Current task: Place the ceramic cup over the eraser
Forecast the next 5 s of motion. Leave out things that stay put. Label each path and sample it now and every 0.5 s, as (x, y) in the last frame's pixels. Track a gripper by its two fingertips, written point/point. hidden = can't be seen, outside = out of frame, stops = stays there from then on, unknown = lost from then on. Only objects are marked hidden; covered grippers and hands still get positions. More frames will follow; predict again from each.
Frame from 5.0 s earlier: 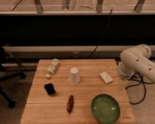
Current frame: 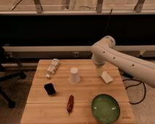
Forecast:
robot's right gripper: (100, 76)/(94, 61) (97, 75)/(91, 60) (96, 74)/(88, 60) (94, 74)/(86, 60) (91, 74)/(84, 61) (89, 75)/(81, 62) (86, 75)/(78, 63) (84, 75)/(75, 63) (82, 76)/(74, 64) (81, 77)/(72, 66) (81, 78)/(72, 66)

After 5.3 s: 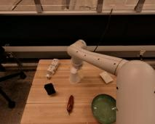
white ceramic cup: (75, 76) (74, 75) (73, 73) (72, 72) (71, 71) (69, 70) (68, 69) (67, 68) (66, 67) (65, 65) (63, 66)
robot's right gripper: (81, 78)/(73, 67) (80, 79)/(73, 68) (78, 79)/(70, 68) (75, 78)/(70, 71) (73, 74)/(72, 74) (73, 73)/(72, 73) (71, 70)/(71, 69) (70, 67)/(69, 67) (68, 66)/(67, 65) (66, 64)/(65, 64) (62, 64)/(62, 64)

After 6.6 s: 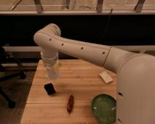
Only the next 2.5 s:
white ceramic cup: (53, 72) (51, 75) (50, 77) (48, 80) (47, 83) (48, 86)
robot's right gripper: (51, 70)/(50, 70) (50, 72)/(49, 72) (49, 74)/(48, 73) (46, 77)/(45, 77) (44, 80)/(43, 80) (45, 83)/(44, 82)

